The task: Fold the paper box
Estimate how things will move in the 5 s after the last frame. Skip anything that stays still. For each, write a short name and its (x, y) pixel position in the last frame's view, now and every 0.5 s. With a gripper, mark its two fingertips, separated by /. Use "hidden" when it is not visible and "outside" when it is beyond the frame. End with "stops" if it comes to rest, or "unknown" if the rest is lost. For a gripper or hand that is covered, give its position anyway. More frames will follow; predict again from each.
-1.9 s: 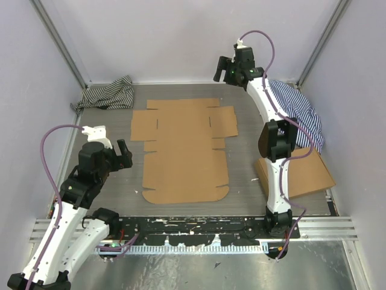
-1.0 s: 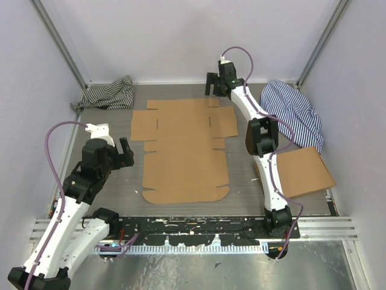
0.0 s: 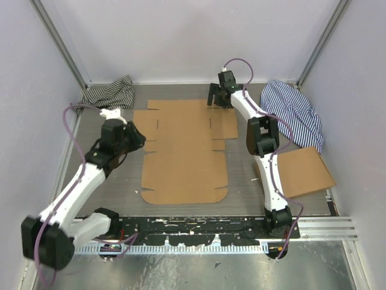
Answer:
flat brown cardboard box blank: (185, 150) (183, 153) (183, 153) (188, 158) (192, 165) (192, 165) (192, 165) (192, 165) (192, 165) (197, 167) (197, 167)
robot's left gripper: (137, 140)/(144, 137) (159, 111)/(160, 111) (155, 121)/(156, 121) (157, 132)/(157, 132) (152, 140)/(156, 139) (135, 117)/(146, 110) (141, 119)/(151, 112) (142, 118)/(150, 113) (148, 118)/(154, 114) (156, 116)/(157, 115) (162, 110)/(164, 109)
robot's right gripper: (209, 105)/(223, 107) (204, 103)/(219, 104) (199, 127)/(206, 127) (202, 134)/(209, 134) (202, 139)/(210, 138) (199, 129)/(207, 129) (201, 143)/(209, 142) (201, 146)/(208, 146) stops

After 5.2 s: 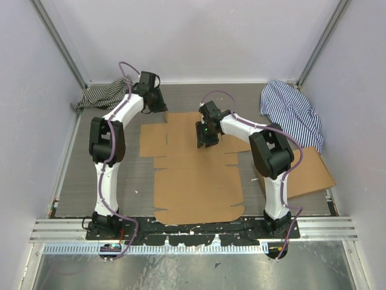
flat brown cardboard box blank: (197, 167) (197, 167) (196, 167) (190, 163) (188, 162) (187, 164) (186, 166) (188, 170) stops
robot's left gripper: (164, 110)/(166, 109) (163, 113)/(163, 113) (157, 112)/(157, 112) (155, 107)/(155, 107) (154, 106)/(154, 106) (154, 107)/(154, 107) (154, 110)/(154, 110) (159, 112)/(159, 112) (160, 115)/(166, 114) (164, 117)/(170, 116) (167, 119)/(172, 118)
robot's right gripper: (198, 147)/(206, 147) (197, 147)/(205, 147) (197, 141)/(211, 140) (221, 104)/(236, 109) (214, 109)/(228, 112) (213, 111)/(225, 113) (215, 113)/(221, 114) (206, 112)/(211, 112) (206, 117)/(212, 118) (204, 118)/(211, 118) (201, 120)/(208, 120)

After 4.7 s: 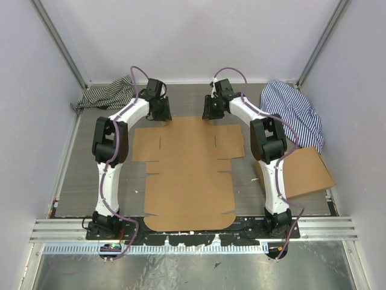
robot's left gripper: (166, 120)/(171, 119) (167, 119)/(172, 118) (167, 120)/(172, 119) (163, 120)/(172, 117) (146, 126)/(158, 123) (142, 162)/(154, 156) (142, 166)/(157, 158) (147, 168)/(161, 161) (153, 163)/(164, 157) (153, 164)/(162, 159) (151, 168)/(159, 164)
robot's right gripper: (203, 118)/(209, 119) (201, 119)/(208, 120) (201, 119)/(208, 119) (201, 115)/(213, 116) (219, 119)/(234, 120) (223, 160)/(240, 161) (220, 161)/(238, 164) (220, 163)/(239, 167) (220, 162)/(237, 165) (217, 160)/(233, 163) (211, 158)/(226, 161)

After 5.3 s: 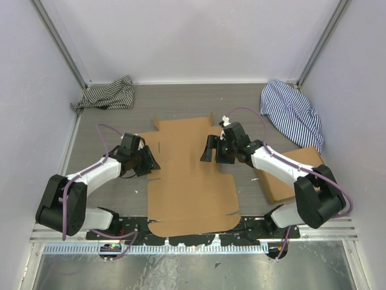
robot's left gripper: (151, 171)/(159, 167) (149, 173)/(158, 169) (140, 172)/(154, 166) (145, 173)/(157, 168) (150, 168)/(162, 165) (153, 168)/(163, 164) (147, 177)/(158, 174) (148, 179)/(160, 176) (149, 178)/(160, 176) (152, 173)/(162, 170) (162, 166)/(171, 163)

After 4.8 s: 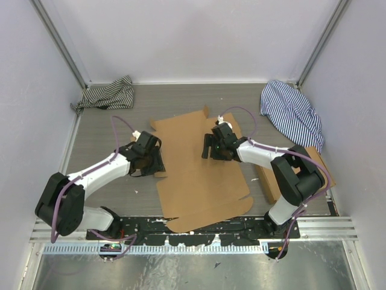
flat brown cardboard box blank: (196, 170) (190, 168) (188, 169) (188, 169) (188, 169) (188, 169) (188, 169) (190, 168) (186, 168) (183, 169) (182, 169)
robot's left gripper: (156, 172)/(165, 169) (181, 162)/(189, 159) (158, 162)/(170, 158) (143, 174)/(156, 170) (142, 174)/(156, 170) (146, 171)/(158, 167) (147, 170)/(159, 165) (149, 169)/(160, 165) (169, 158)/(179, 153) (161, 155)/(172, 150) (137, 170)/(152, 163)
robot's right gripper: (202, 157)/(217, 158) (198, 156)/(213, 158) (196, 156)/(210, 158) (196, 156)/(210, 158) (196, 156)/(211, 158) (196, 157)/(211, 158) (196, 157)/(210, 158) (197, 156)/(212, 157) (194, 157)/(208, 158) (192, 157)/(207, 159) (191, 157)/(205, 158)

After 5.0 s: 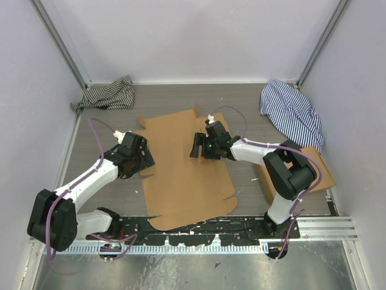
robot's left gripper: (137, 170)/(152, 163) (137, 175)/(152, 169) (141, 171)/(154, 166) (152, 163)/(164, 158) (162, 164)/(173, 159) (161, 163)/(173, 158) (151, 137)/(166, 132) (141, 114)/(154, 109) (138, 118)/(149, 113) (143, 121)/(153, 116) (149, 115)/(149, 115)
robot's right gripper: (191, 157)/(205, 158) (191, 157)/(205, 158) (191, 157)/(205, 158) (191, 157)/(205, 158) (191, 157)/(205, 158) (191, 158)/(206, 159) (198, 144)/(215, 144) (211, 112)/(226, 113) (202, 111)/(214, 111) (202, 113)/(209, 114) (206, 115)/(207, 115)

